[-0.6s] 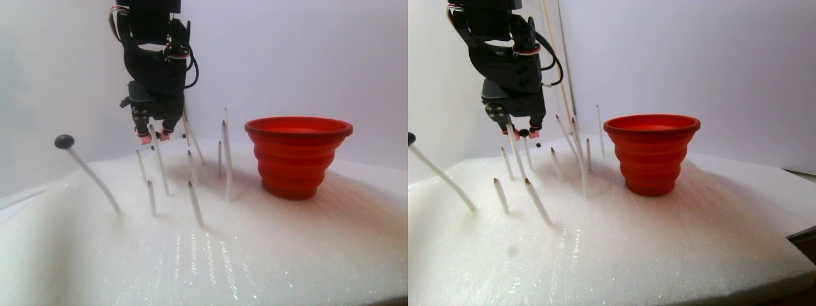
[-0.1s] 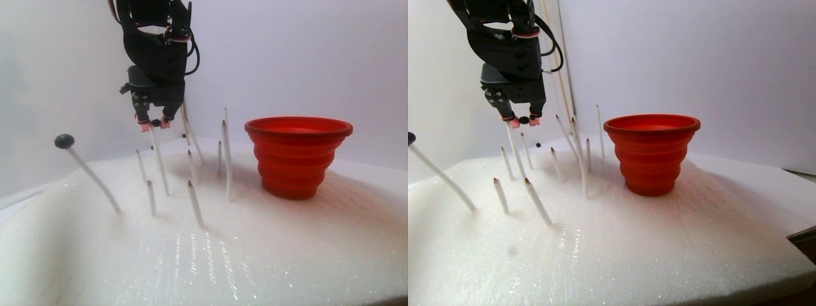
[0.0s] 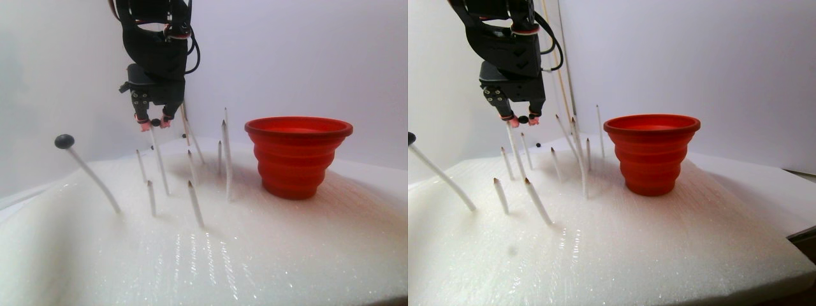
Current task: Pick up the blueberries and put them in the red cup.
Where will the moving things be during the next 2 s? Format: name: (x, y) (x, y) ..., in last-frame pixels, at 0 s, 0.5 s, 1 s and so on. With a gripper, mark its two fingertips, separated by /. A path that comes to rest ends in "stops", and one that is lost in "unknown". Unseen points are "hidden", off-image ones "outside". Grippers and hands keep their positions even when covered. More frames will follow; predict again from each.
blueberry: (156, 122) (163, 120) (172, 119) (181, 111) (189, 106)
robot gripper: (147, 129)/(166, 125) (154, 126)/(172, 124) (162, 125)/(182, 121) (171, 118)/(191, 115) (179, 112)/(199, 110)

